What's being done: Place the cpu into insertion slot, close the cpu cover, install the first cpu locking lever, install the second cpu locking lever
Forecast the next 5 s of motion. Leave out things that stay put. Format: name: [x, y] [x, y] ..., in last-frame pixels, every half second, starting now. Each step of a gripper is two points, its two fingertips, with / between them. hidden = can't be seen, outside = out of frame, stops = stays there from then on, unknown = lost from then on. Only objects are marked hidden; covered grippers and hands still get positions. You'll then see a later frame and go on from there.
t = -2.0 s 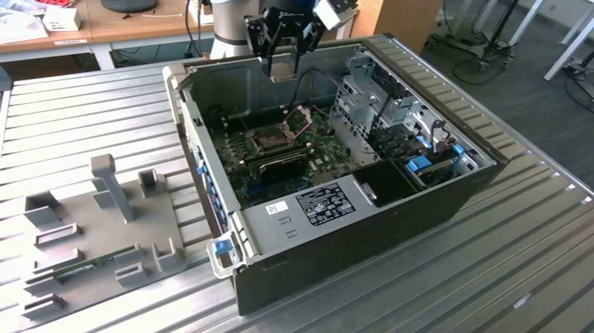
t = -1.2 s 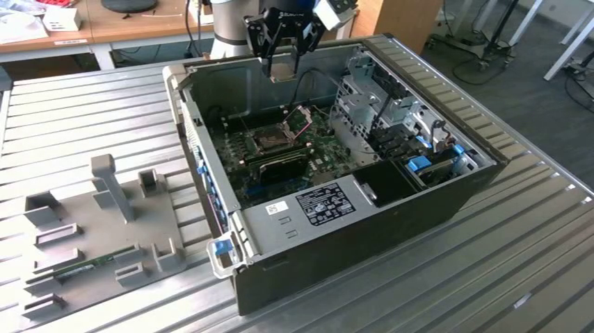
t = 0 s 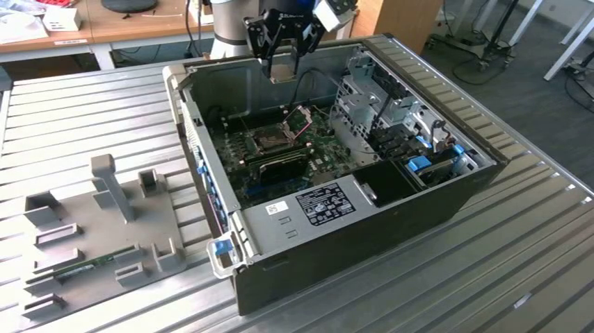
square silver CPU: [281, 73] [281, 74] [281, 77] [281, 80] [280, 83] [280, 86] [280, 88] [280, 90] [279, 92] [279, 94] [278, 98]
gripper: [290, 73]/[268, 77] [290, 74]/[268, 78] [290, 76]/[268, 80] [290, 79]/[268, 83] [289, 82]/[268, 86] [289, 84]/[268, 88] [289, 87]/[268, 91] [288, 91]/[268, 95] [288, 91]/[268, 95] [288, 92]/[267, 96] [287, 96]/[266, 100]

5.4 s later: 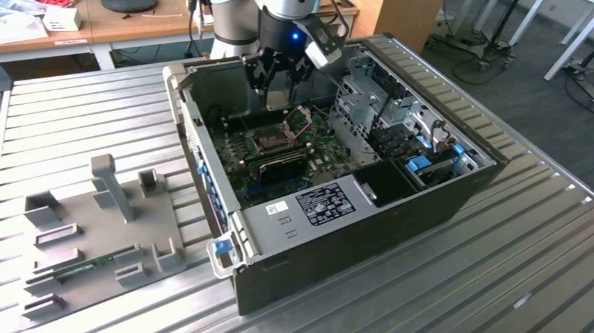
square silver CPU: [278, 101] [277, 104] [276, 107] [276, 109] [276, 110] stops
gripper: [286, 98]/[265, 103] [285, 102]/[265, 106] [285, 105]/[265, 110] [285, 108]/[265, 112] stops

